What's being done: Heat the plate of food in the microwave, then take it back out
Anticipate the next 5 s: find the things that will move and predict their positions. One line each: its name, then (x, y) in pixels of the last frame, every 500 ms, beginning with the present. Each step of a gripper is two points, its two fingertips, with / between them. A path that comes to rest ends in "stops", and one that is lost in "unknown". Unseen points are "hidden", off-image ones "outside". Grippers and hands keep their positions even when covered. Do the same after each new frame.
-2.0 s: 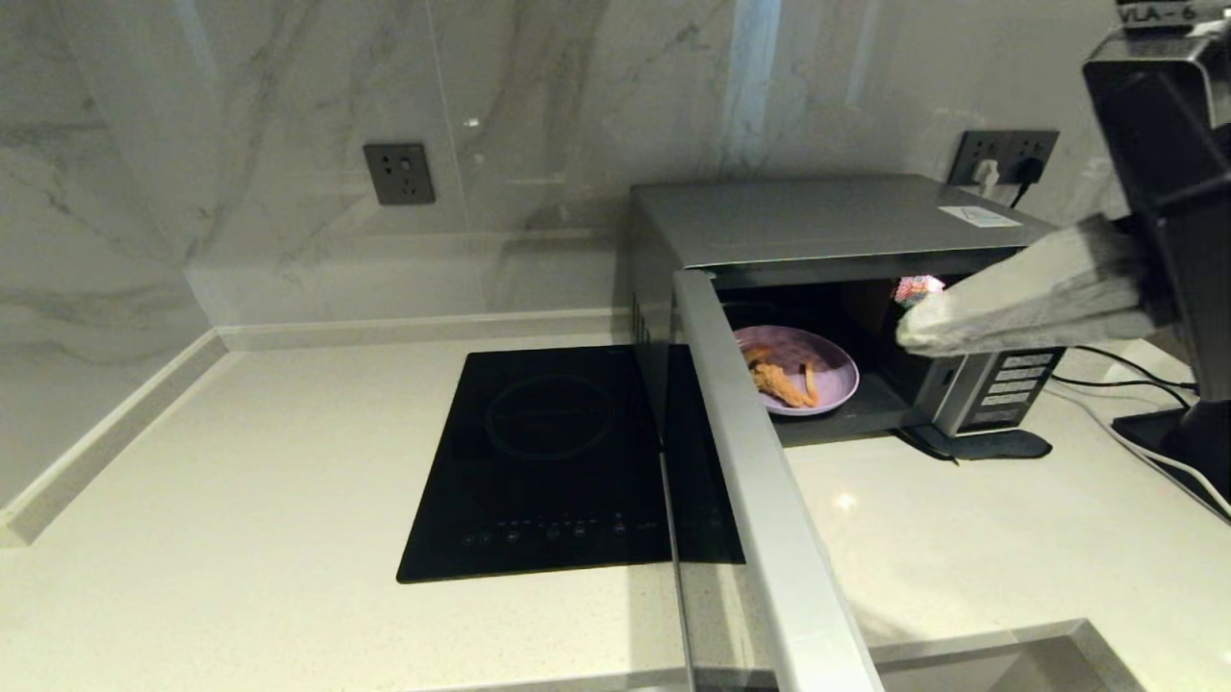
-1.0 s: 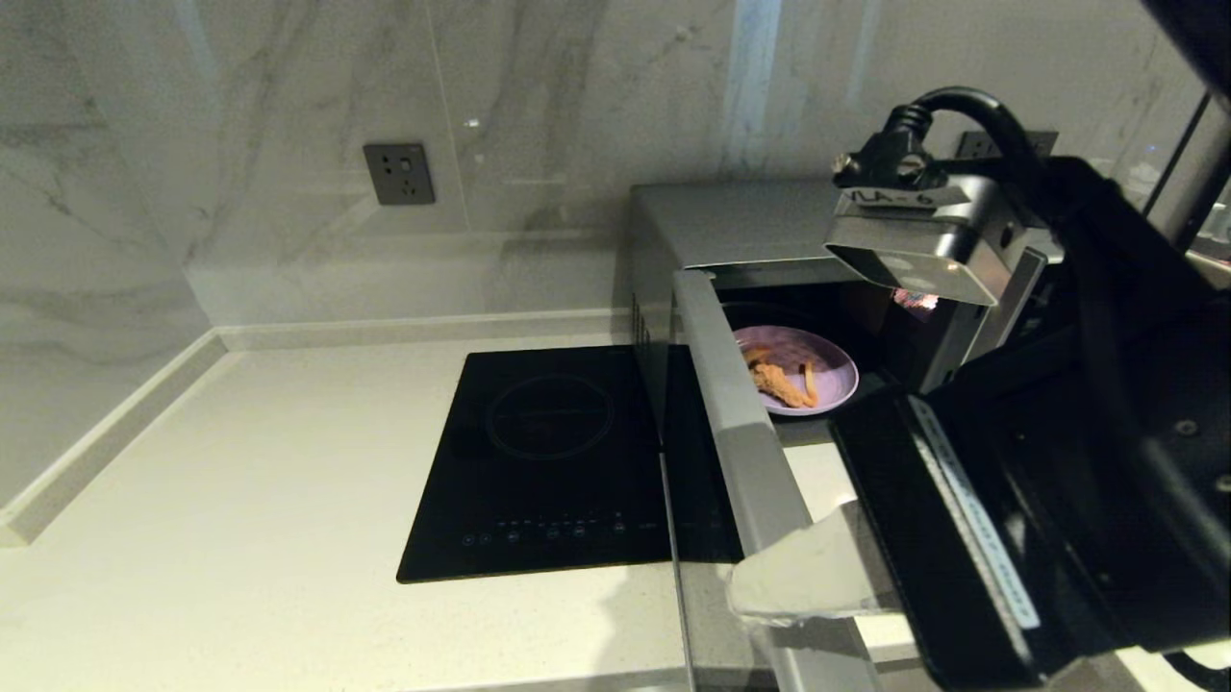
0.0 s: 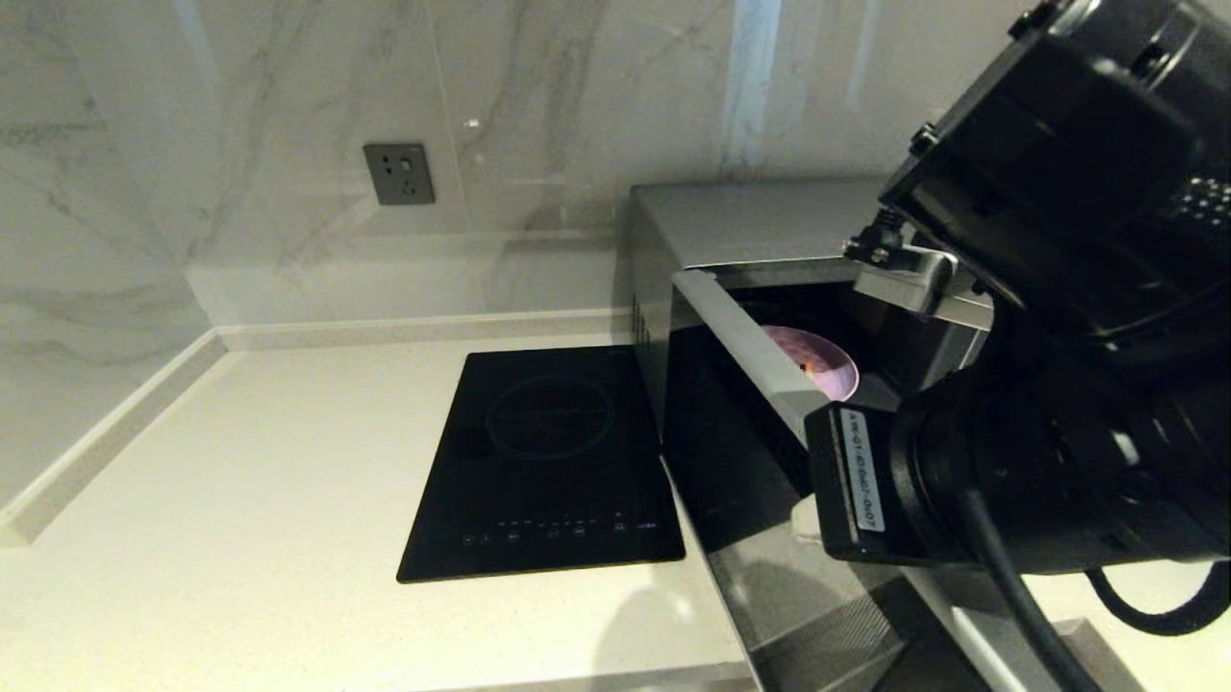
microwave door: (823, 536) (908, 516) (919, 456) (889, 406) (870, 380) (859, 365) stops
robot's right gripper: (788, 528)/(792, 528) (889, 477)/(893, 478) (997, 419)/(1000, 420) (999, 377)/(1002, 379) (941, 320)/(943, 322) (933, 300)/(935, 301) (925, 292)/(927, 293) (967, 288)/(968, 290) (1142, 317)/(1145, 318) outside outside

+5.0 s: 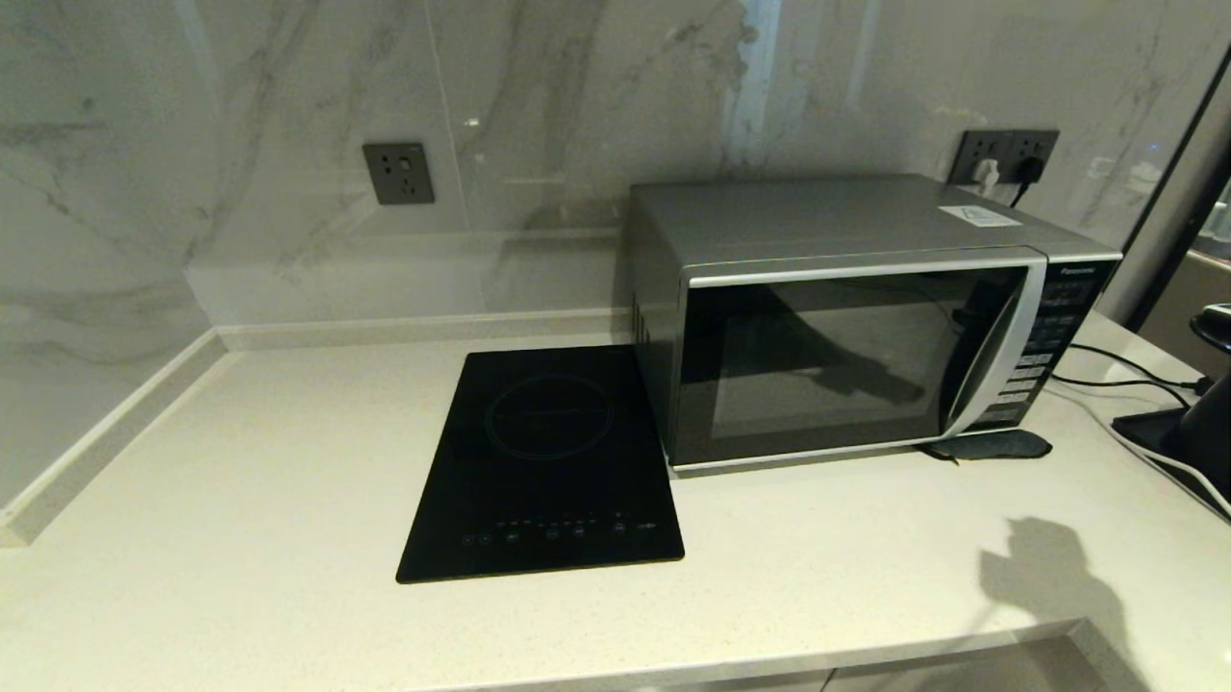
robot's right gripper: outside (1196, 331)/(1198, 334) (1135, 369)/(1136, 371) (1127, 395)/(1129, 397) (1101, 410)/(1102, 412) (1088, 424)/(1090, 426) (1061, 431)/(1062, 432) (1039, 419)/(1040, 420) (1012, 427)/(1013, 429) (1004, 433)/(1005, 434) (987, 430)/(987, 431)

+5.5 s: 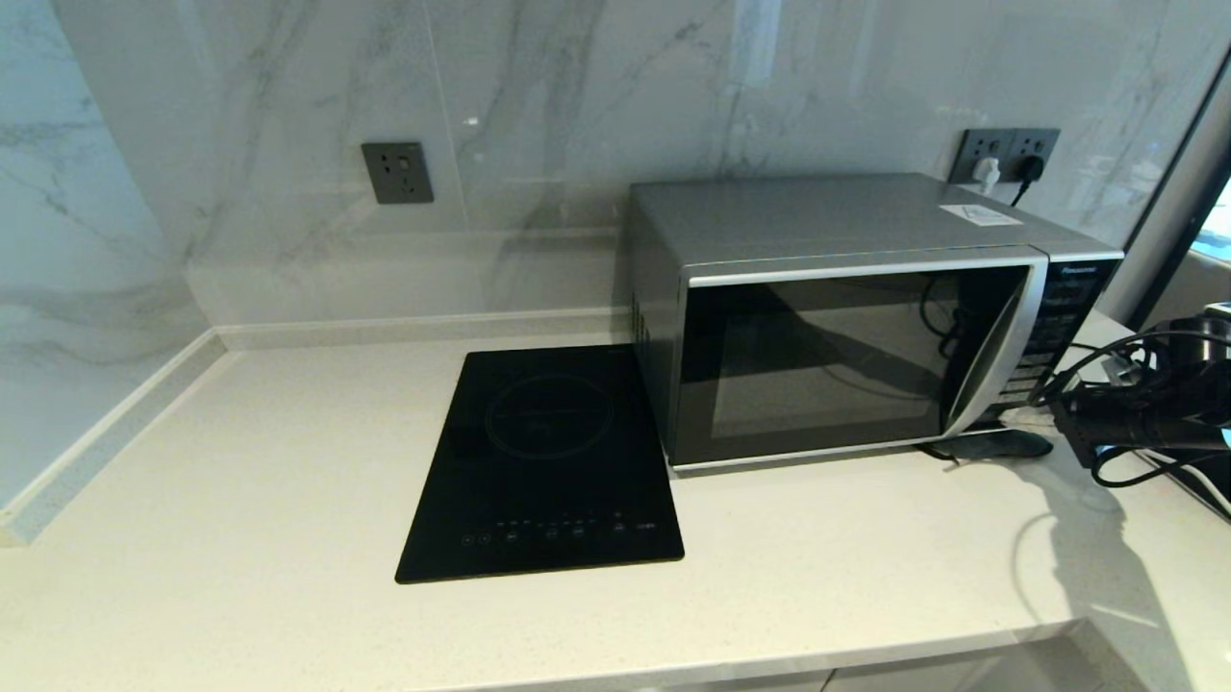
robot's right gripper: (975, 422)/(976, 423) (973, 419)/(973, 421) (995, 395)/(996, 397) (1090, 368)/(1092, 370) outside outside outside outside outside outside outside

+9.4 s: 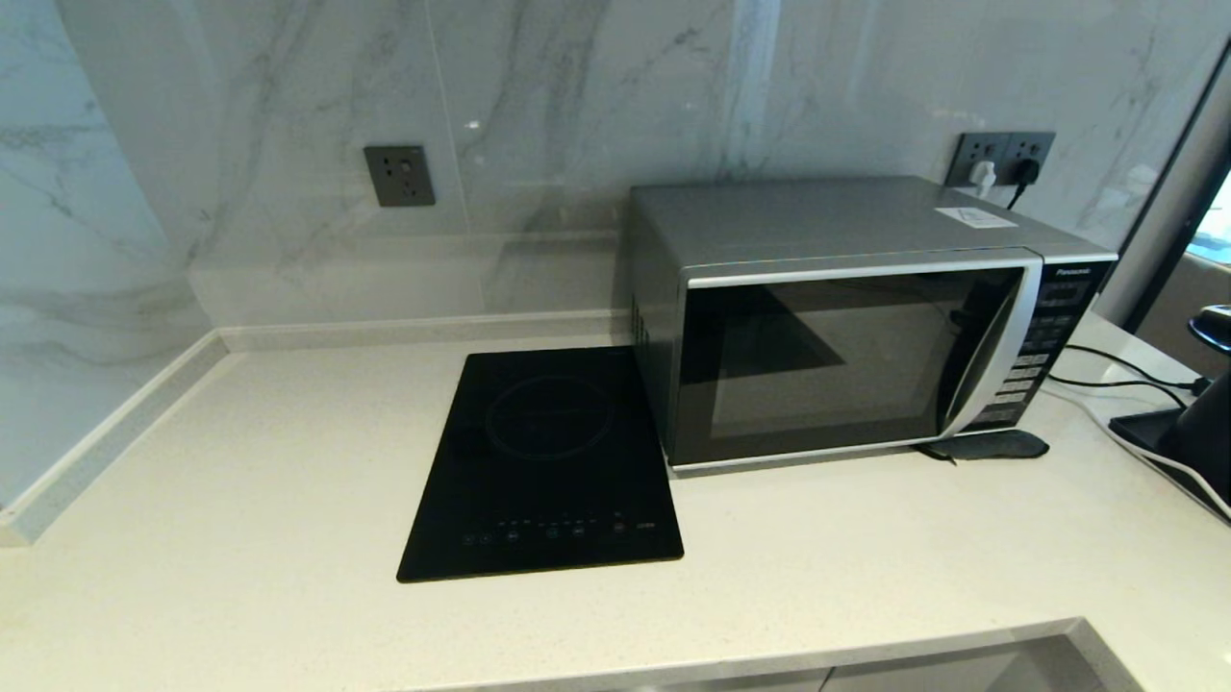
robot's right gripper: outside outside outside outside outside outside outside (1134, 370)/(1216, 367) (1018, 350)/(1131, 349) (957, 340)/(1065, 344) (954, 350)/(1052, 357)

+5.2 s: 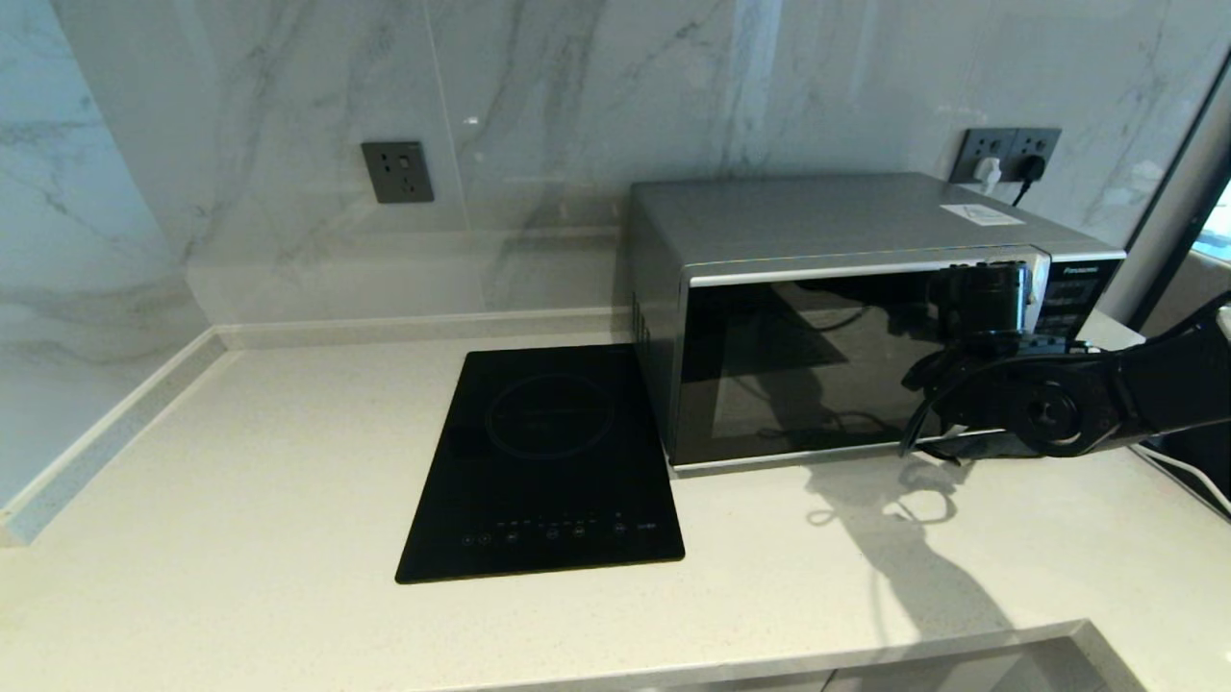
robot's right gripper: (957, 353)/(1055, 360) (971, 356)/(1058, 363) (998, 357)/(1021, 359) (1019, 362)/(1035, 364) (1027, 373)/(1043, 375) (1000, 364)/(1060, 368) (998, 327)/(1109, 335) (1084, 251)/outside (1051, 215)/(1168, 247) (1014, 215)/(1077, 239) (1009, 251)/(1011, 252)

